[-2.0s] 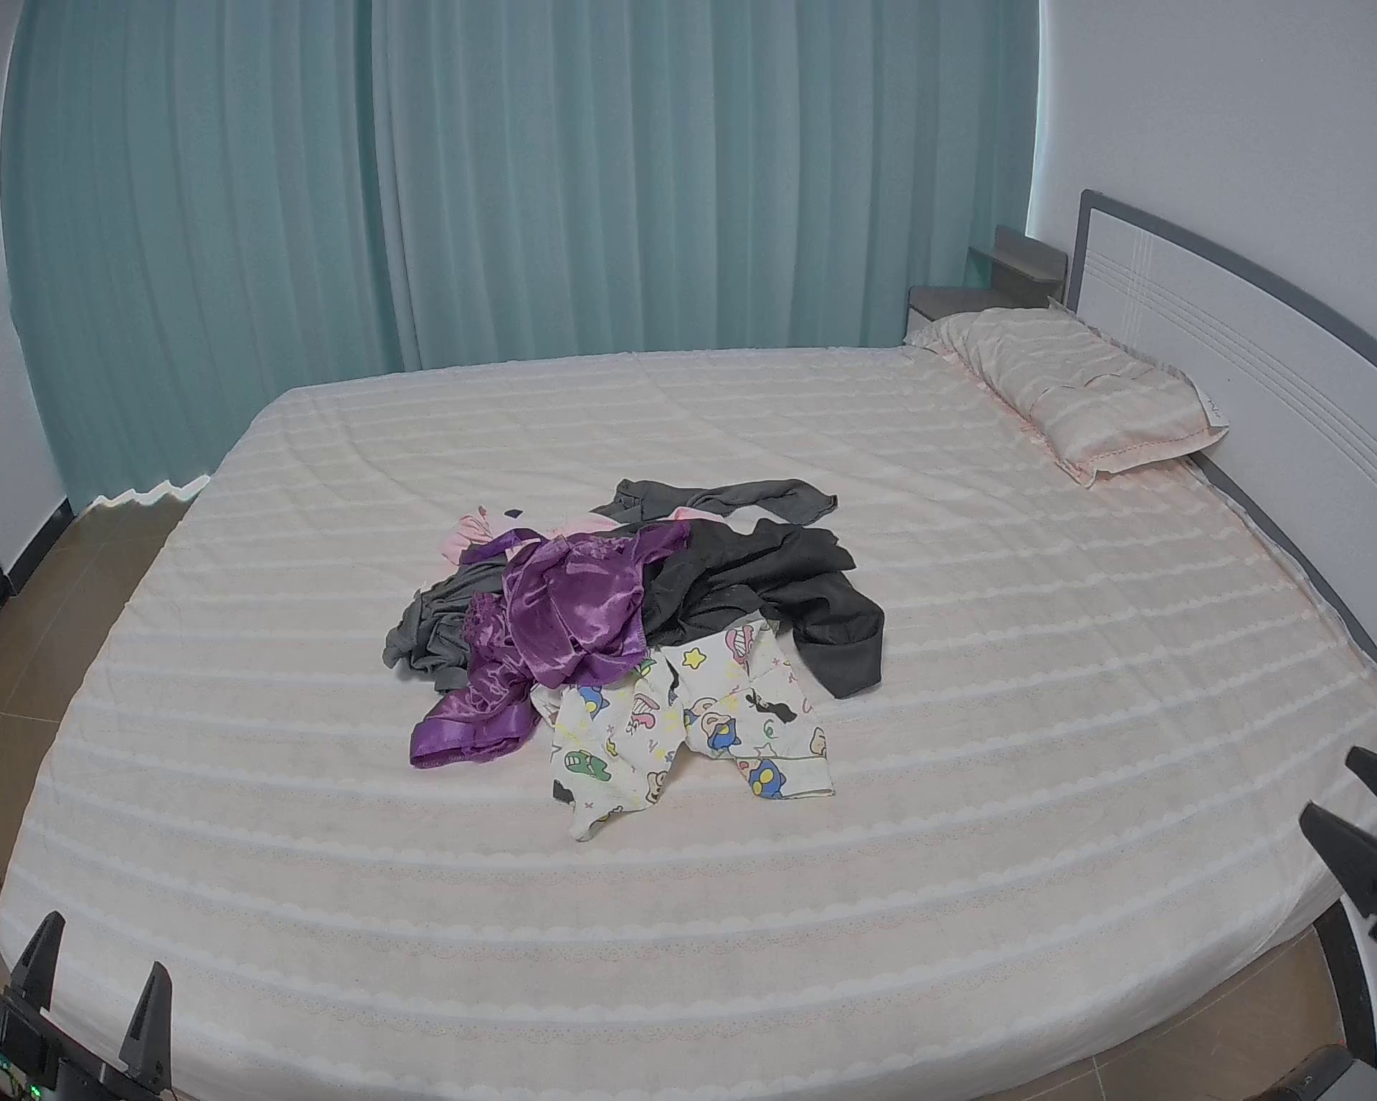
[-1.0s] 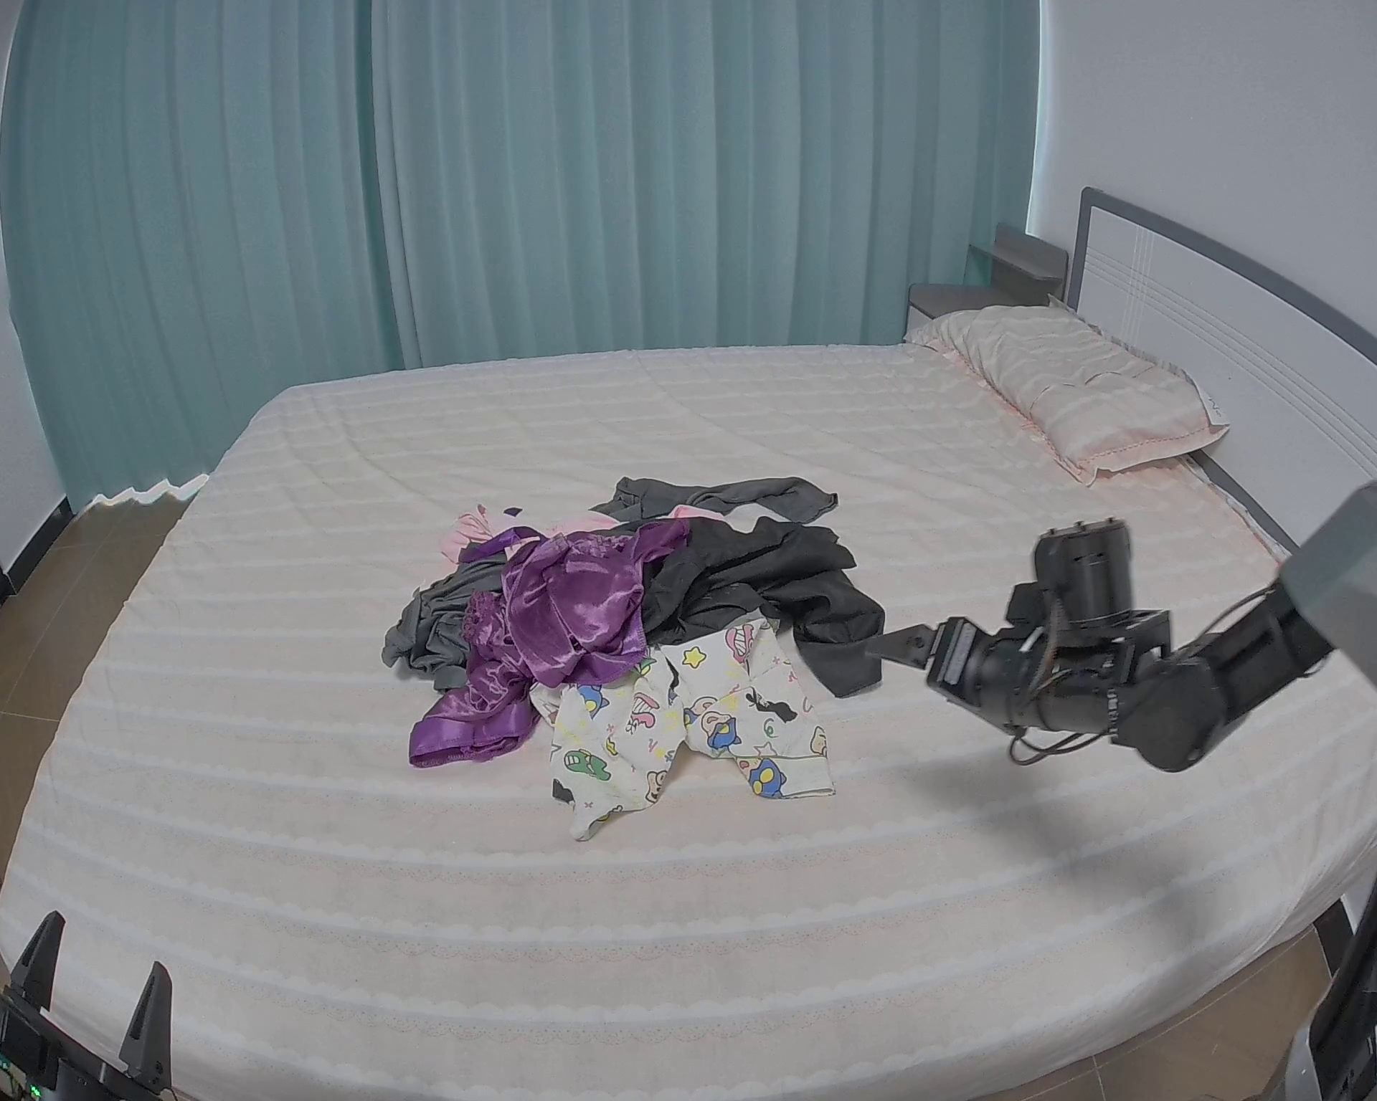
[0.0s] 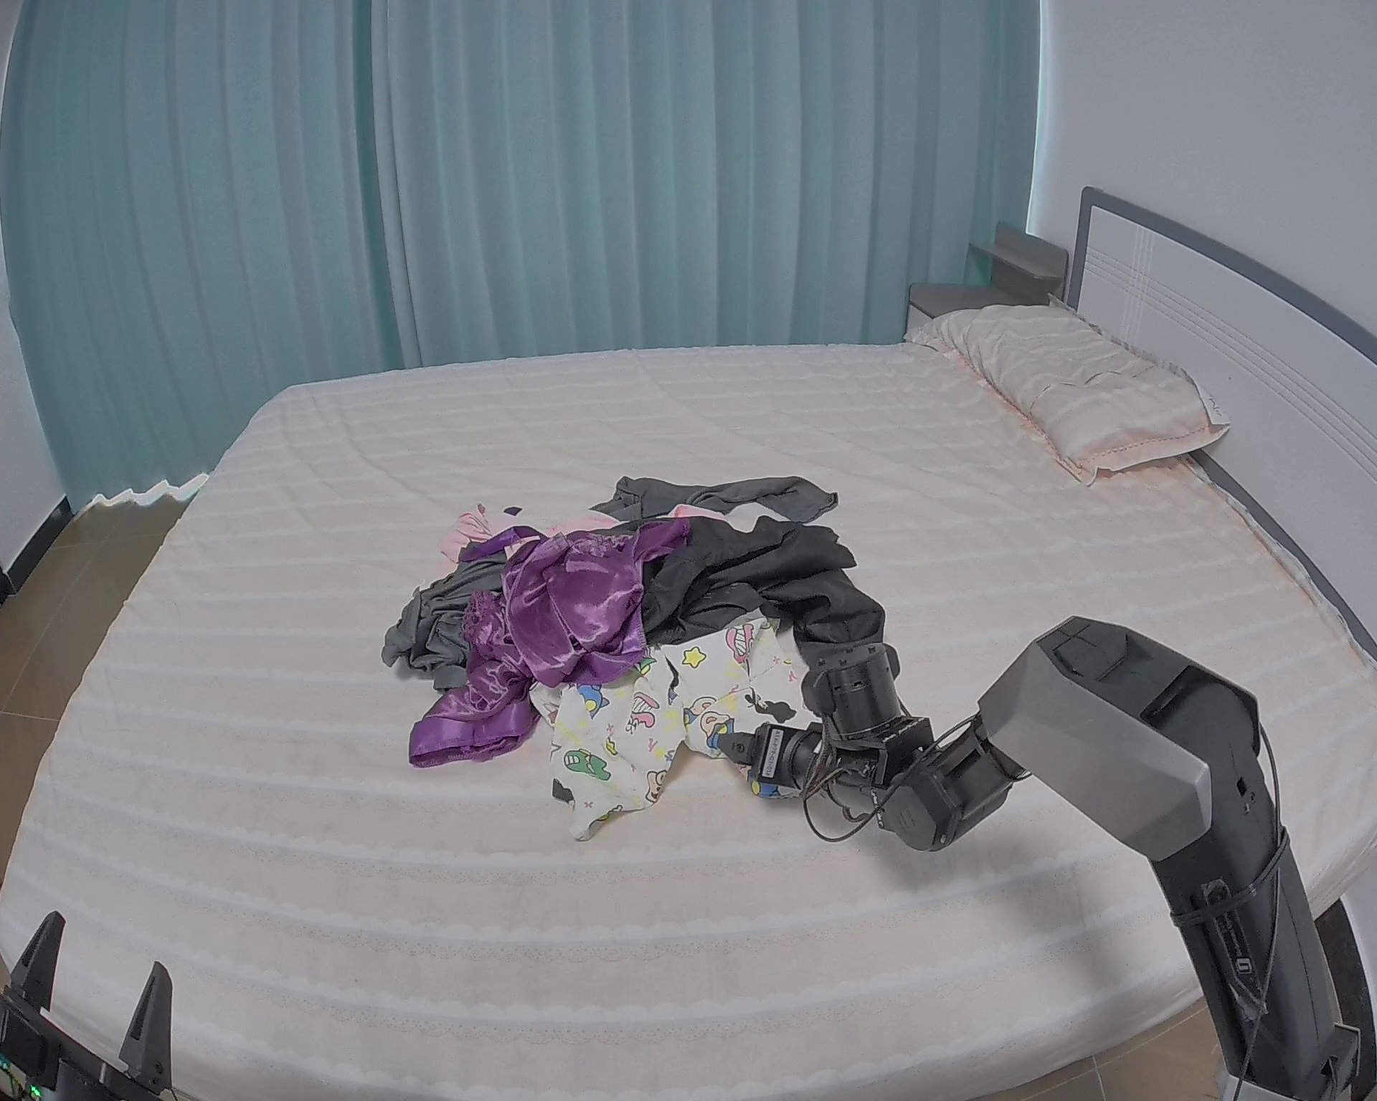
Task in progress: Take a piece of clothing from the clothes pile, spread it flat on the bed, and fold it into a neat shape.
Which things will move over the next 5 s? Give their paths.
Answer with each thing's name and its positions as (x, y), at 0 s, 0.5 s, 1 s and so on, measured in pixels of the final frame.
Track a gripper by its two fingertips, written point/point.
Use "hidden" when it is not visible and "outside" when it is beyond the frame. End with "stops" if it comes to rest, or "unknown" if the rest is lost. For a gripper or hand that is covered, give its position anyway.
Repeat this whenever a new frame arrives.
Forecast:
white cartoon-print pajama shirt: (676, 712) (676, 712) (693, 714) (714, 716) (779, 738) (796, 744) (796, 744) (798, 732) (807, 713) (823, 687) (823, 678)
robot's left gripper: (61, 916)/(158, 964) (61, 916)/(158, 965) (61, 916)/(158, 965) (61, 916)/(158, 965) (35, 888)/(125, 937) (73, 750)/(162, 807) (370, 698)/(486, 738) (632, 733)/(761, 748) (637, 704)/(757, 692) (609, 783)/(711, 762) (606, 799)/(703, 780)
robot's right gripper: (727, 738)/(810, 753) (763, 742)/(768, 743) (797, 736)/(802, 738) (865, 697)/(870, 699) (929, 634)/(932, 635) (937, 615)/(939, 616) (913, 579)/(916, 580) (894, 538)/(896, 539) (913, 512)/(916, 513) (964, 444)/(965, 447) (948, 423)/(950, 426)

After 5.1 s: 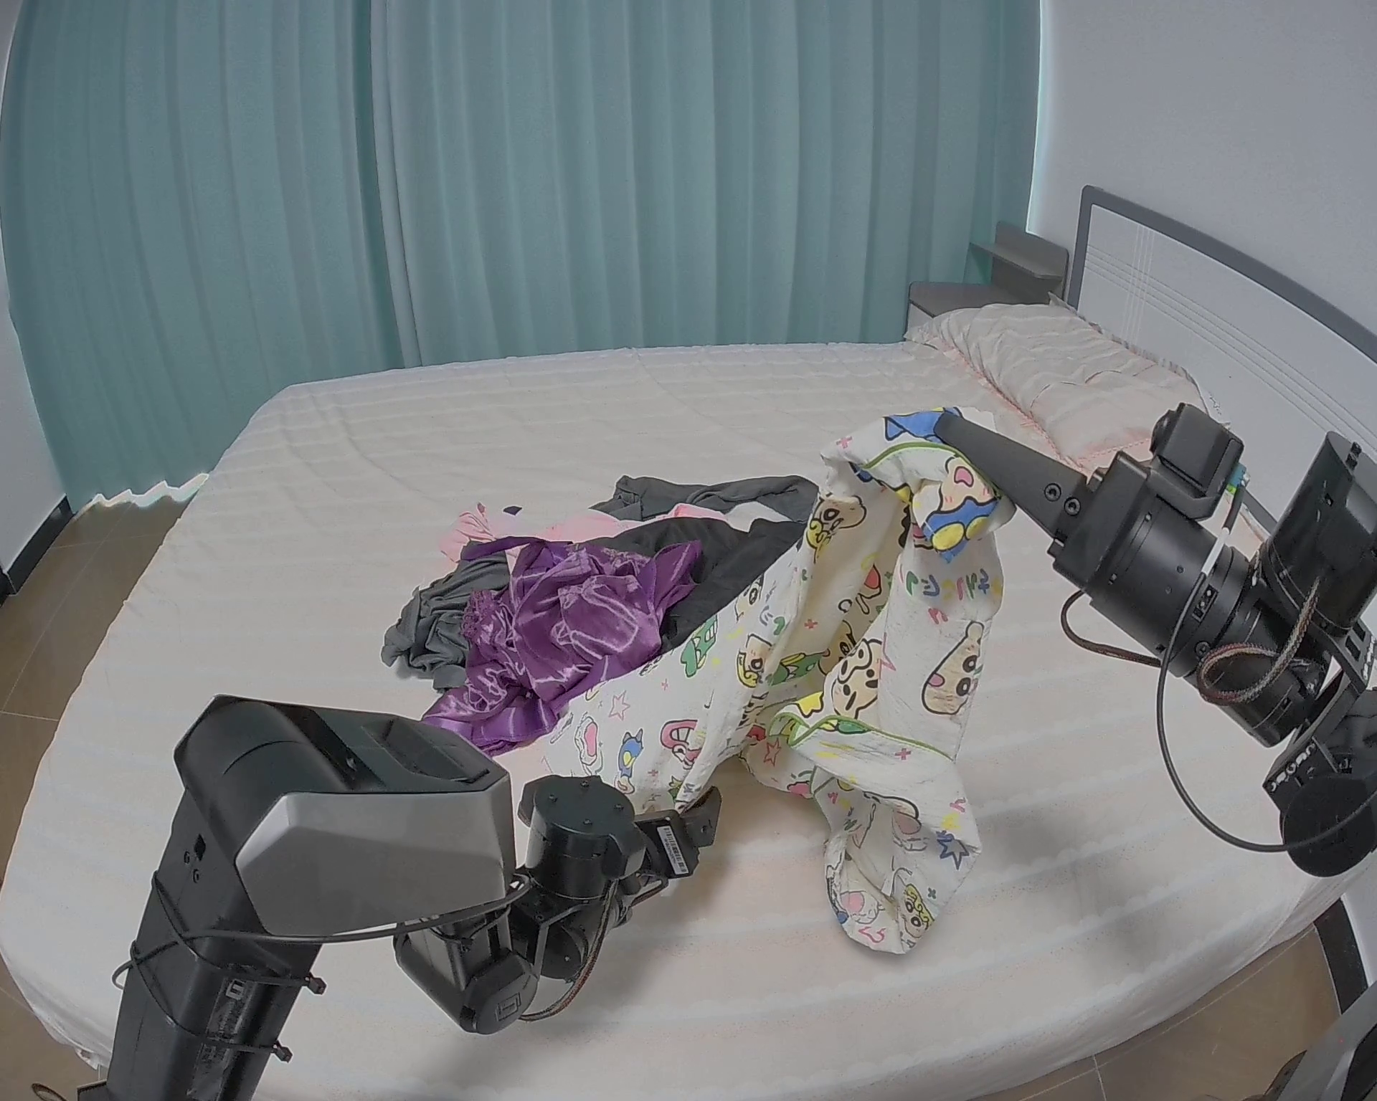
white cartoon-print pajama shirt: (822, 677) (838, 693) (826, 661) (813, 688) (803, 734) (792, 780) (785, 783) (778, 775) (764, 764) (745, 760) (725, 760)
robot's left gripper: (609, 808)/(707, 790) (627, 795)/(632, 794) (504, 627)/(510, 625) (498, 394)/(504, 390) (576, 594)/(582, 591) (622, 681)/(628, 677) (624, 677)/(630, 674) (625, 654)/(630, 650) (619, 628)/(624, 623) (615, 619)/(620, 614) (610, 610)/(615, 606)
robot's right gripper: (945, 425)/(947, 427) (979, 447)/(981, 450) (1045, 438)/(1048, 440) (1069, 328)/(1071, 333) (963, 507)/(964, 511) (902, 635)/(904, 638) (901, 634)/(903, 637) (899, 637)/(901, 639) (912, 616)/(914, 619) stops

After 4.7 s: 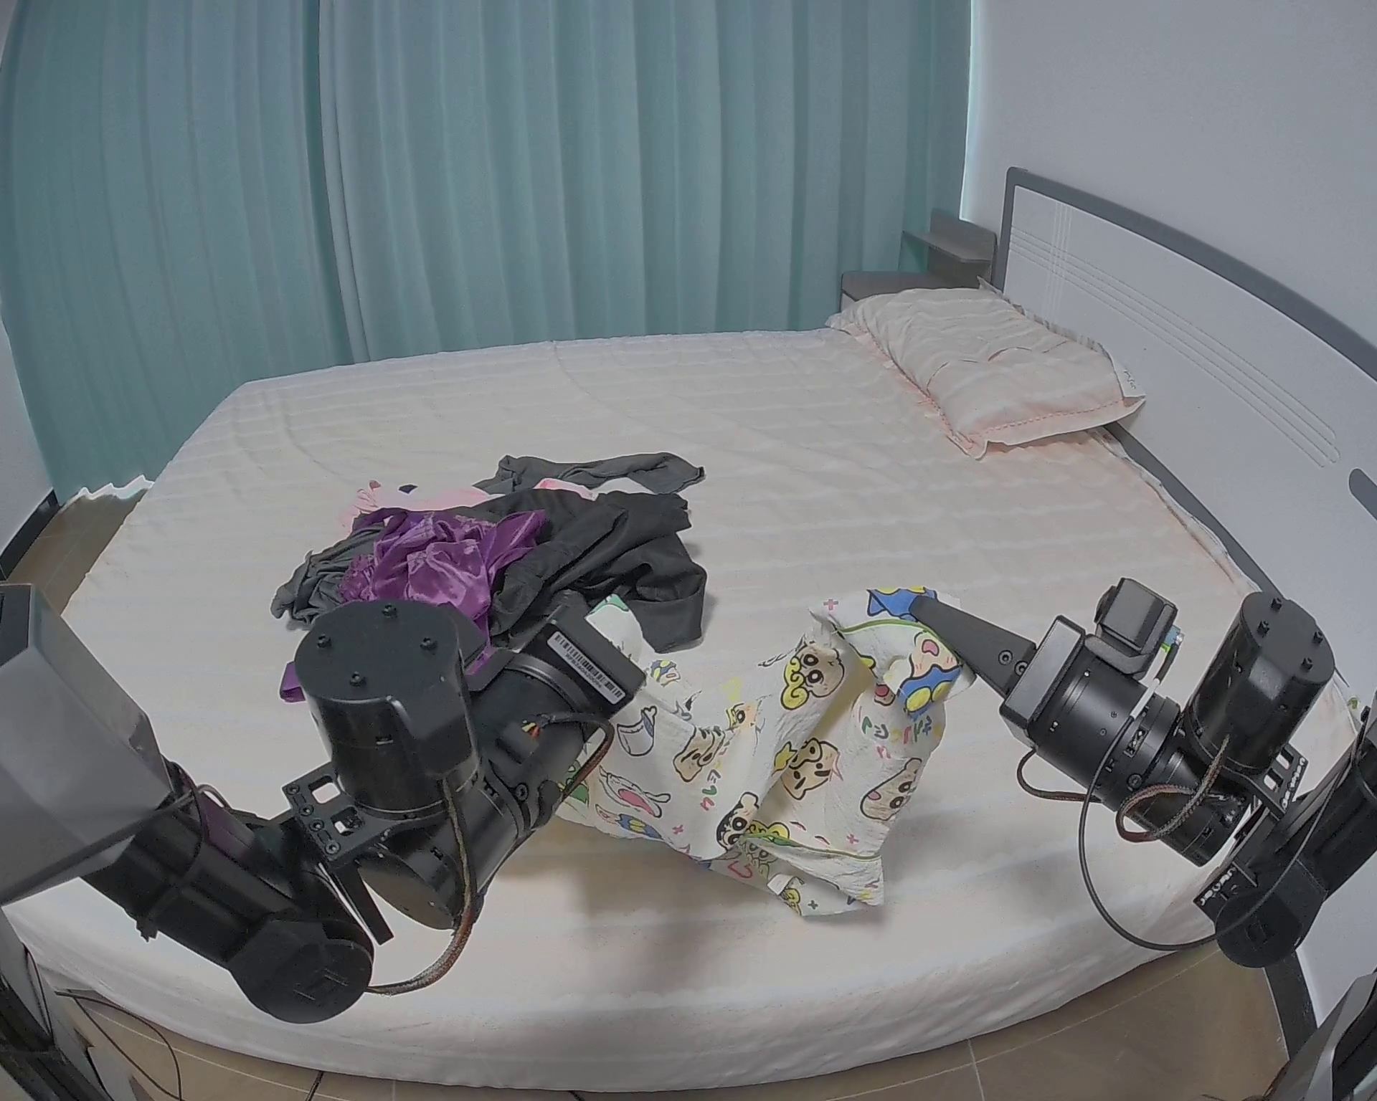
white cartoon-print pajama shirt: (740, 761) (714, 759) (703, 767) (691, 774) (671, 740) (688, 671) (697, 672) (702, 692) (707, 712) (712, 735) (710, 740)
robot's left gripper: (613, 616)/(618, 612) (610, 610)/(615, 606) (606, 609)/(610, 604) (604, 610)/(609, 605) (580, 582)/(584, 577) (483, 448)/(487, 443) (373, 412)/(377, 406) (406, 448)/(409, 442) (475, 498)/(479, 493) (482, 555)/(486, 551) (488, 560)/(491, 556)
robot's right gripper: (920, 605)/(922, 608) (912, 615)/(915, 618) (908, 620)/(910, 623) (902, 630)/(904, 633) (910, 617)/(912, 619) (965, 475)/(966, 477) (1048, 308)/(1048, 313) (980, 315)/(982, 319) (933, 373)/(935, 377) (940, 405)/(943, 408) (938, 426)/(941, 429)

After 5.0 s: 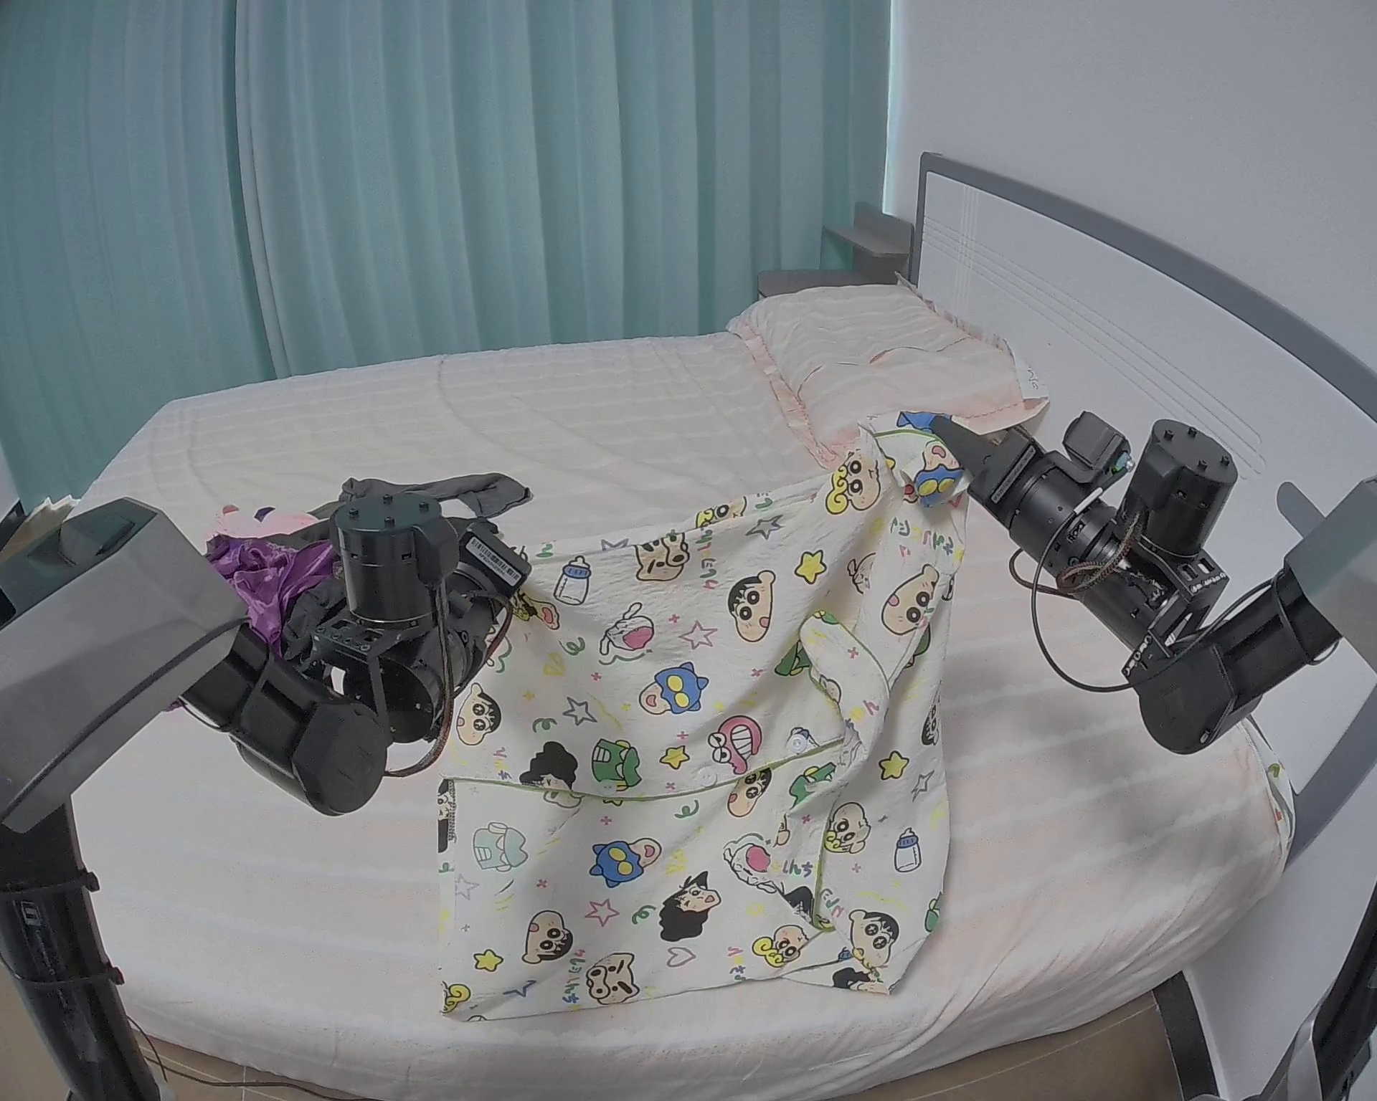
white cartoon-print pajama shirt: (710, 740) (686, 738) (683, 734) (678, 725) (671, 733) (652, 770) (650, 783) stops
robot's left gripper: (488, 560)/(491, 556) (486, 559)/(489, 555) (469, 561)/(473, 557) (445, 549)/(449, 544) (464, 554)/(467, 550) (455, 621)/(504, 562) (393, 629)/(444, 559) (383, 692)/(428, 610) (402, 779)/(438, 681) stops
robot's right gripper: (938, 426)/(941, 429) (938, 430)/(941, 433) (941, 437)/(944, 440) (959, 427)/(961, 430) (918, 455)/(920, 458) (868, 516)/(914, 557) (906, 510)/(960, 561) (864, 589)/(931, 635) (760, 700)/(851, 728) (761, 716)/(856, 732) (812, 732)/(822, 733)

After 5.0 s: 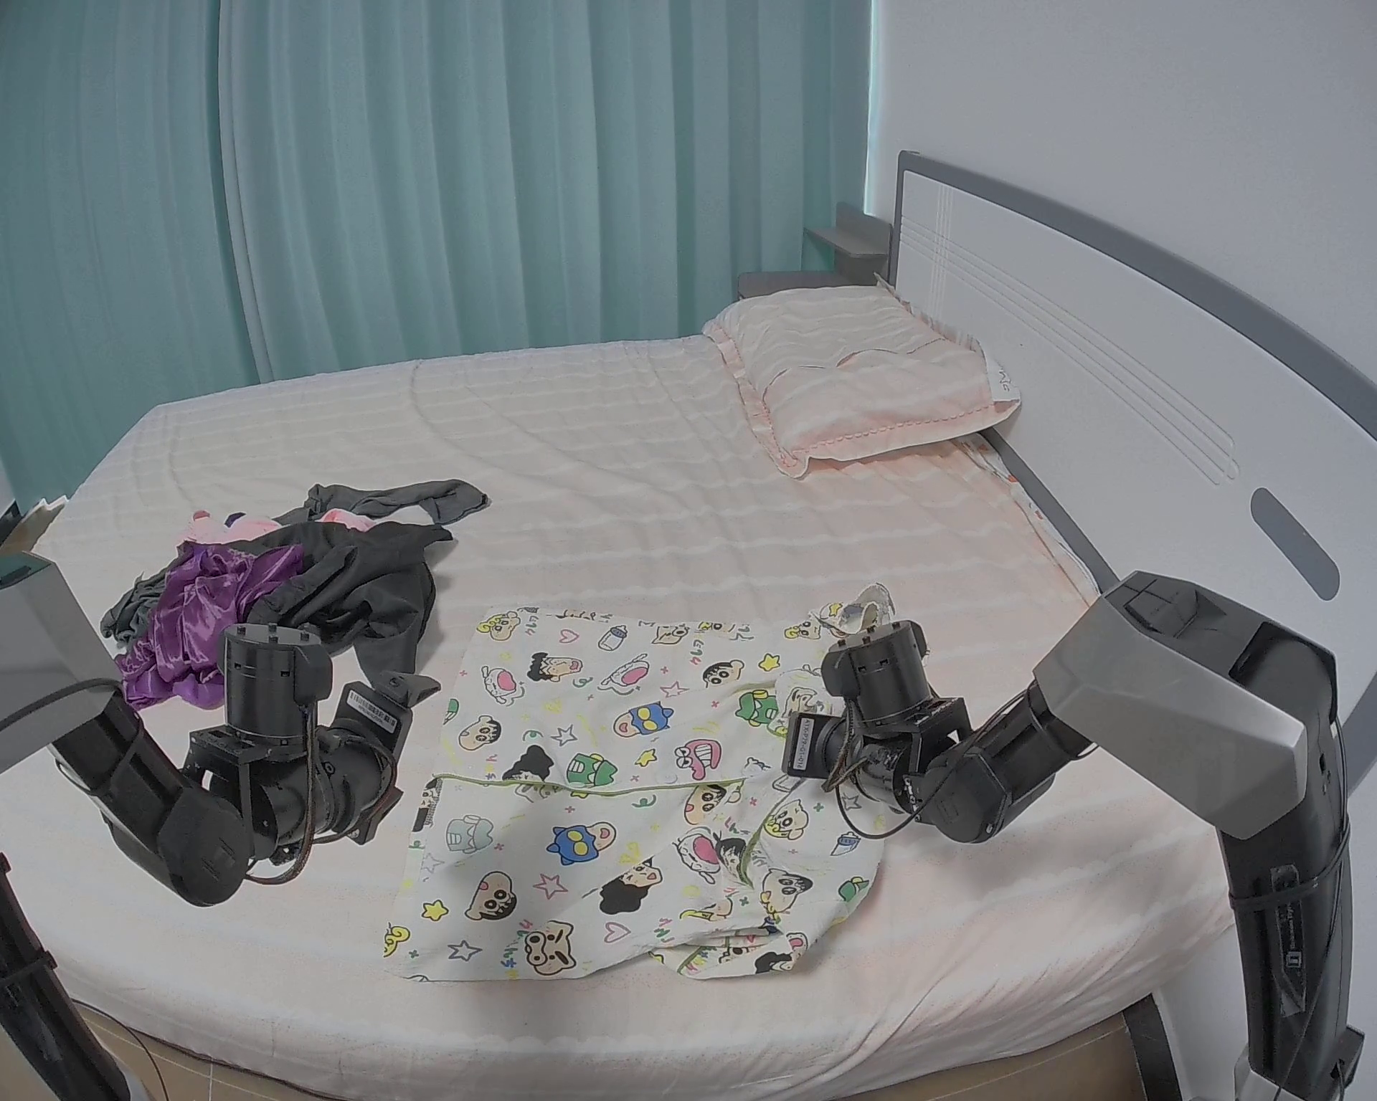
white cartoon-print pajama shirt: (650, 783) (652, 783) (671, 776) (691, 776) (697, 782) (701, 787) (701, 787) (706, 790) stops
robot's left gripper: (398, 788)/(433, 689) (397, 789)/(433, 690) (399, 794)/(434, 696) (401, 802)/(437, 705) (401, 807)/(438, 710) (403, 812)/(441, 716) (405, 817)/(443, 722) (405, 818)/(443, 722) (415, 828)/(456, 733) (433, 886)/(493, 806) (431, 899)/(494, 823)
robot's right gripper: (812, 732)/(822, 733) (895, 693)/(899, 694) (1014, 694)/(1017, 696) (1060, 716)/(1062, 717) (1045, 697)/(1107, 725) (987, 745)/(1051, 769) (919, 827)/(989, 819) (977, 868)/(980, 867) (1026, 885)/(1029, 884) (998, 855)/(1064, 844) (949, 889)/(1013, 902)

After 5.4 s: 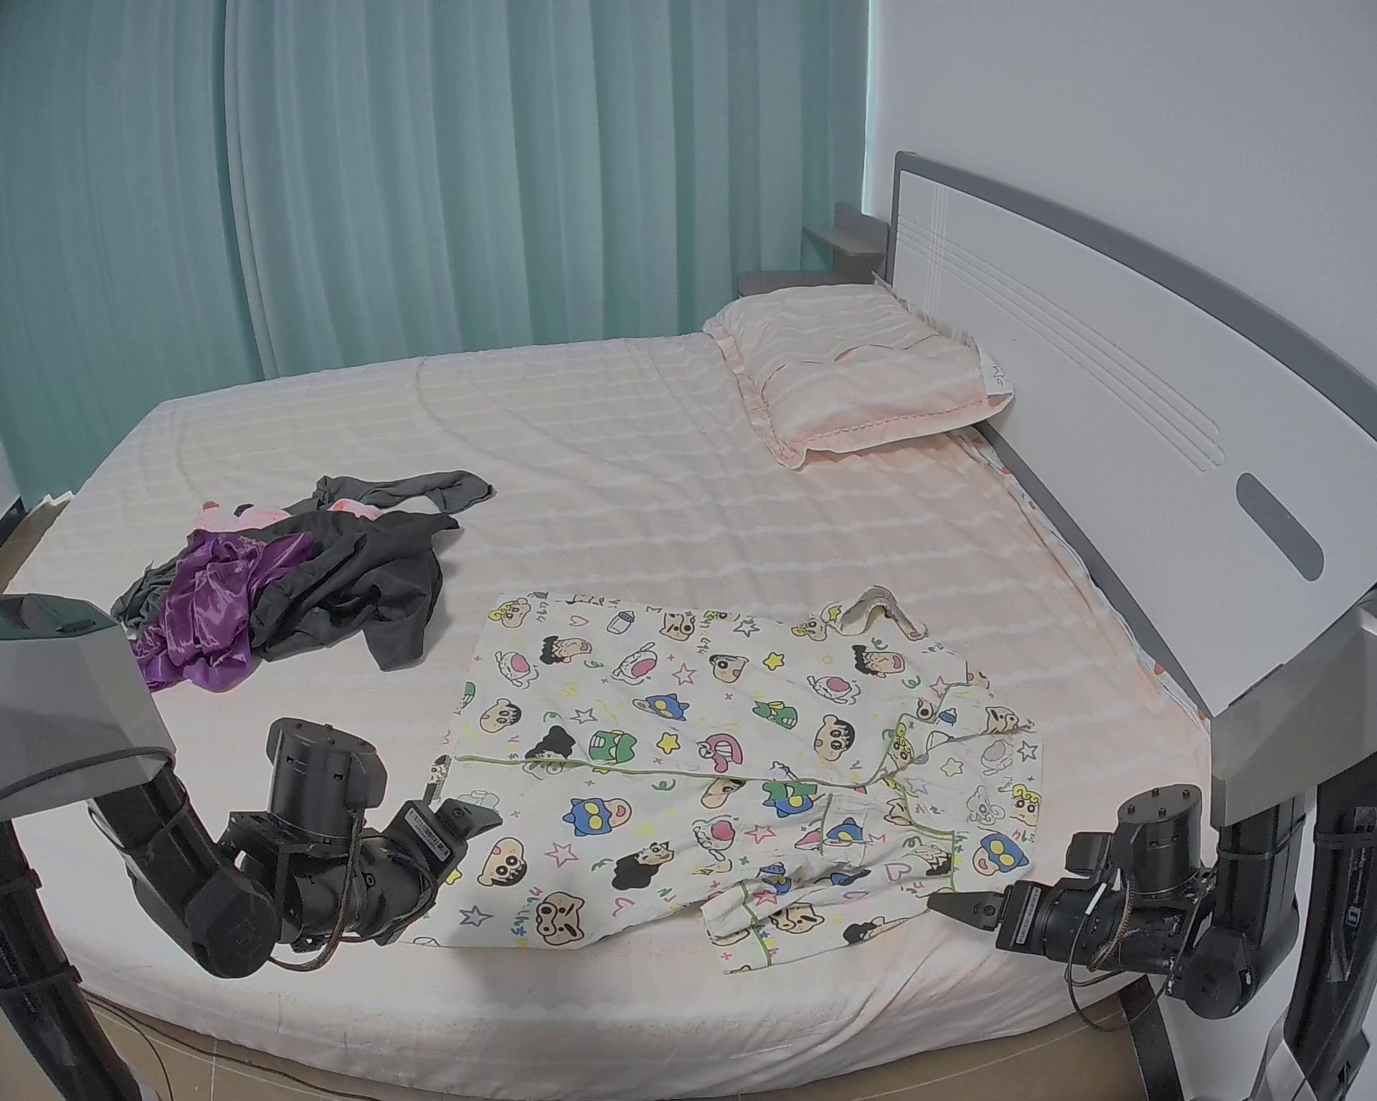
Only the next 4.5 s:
robot's left gripper: (432, 897)/(495, 821) (431, 906)/(495, 830) (433, 908)/(497, 833) (431, 903)/(495, 828) (422, 901)/(486, 827) (419, 900)/(484, 827) (419, 900)/(484, 827) (414, 933)/(492, 876) (399, 914)/(471, 853) (415, 835)/(481, 772)
robot's right gripper: (934, 898)/(1001, 914) (903, 923)/(975, 946) (852, 882)/(921, 913) (838, 878)/(909, 909) (898, 897)/(902, 898) (980, 894)/(984, 895) (956, 858)/(1018, 884) (985, 816)/(1044, 854) (977, 824)/(1036, 862) (972, 822)/(1032, 860)

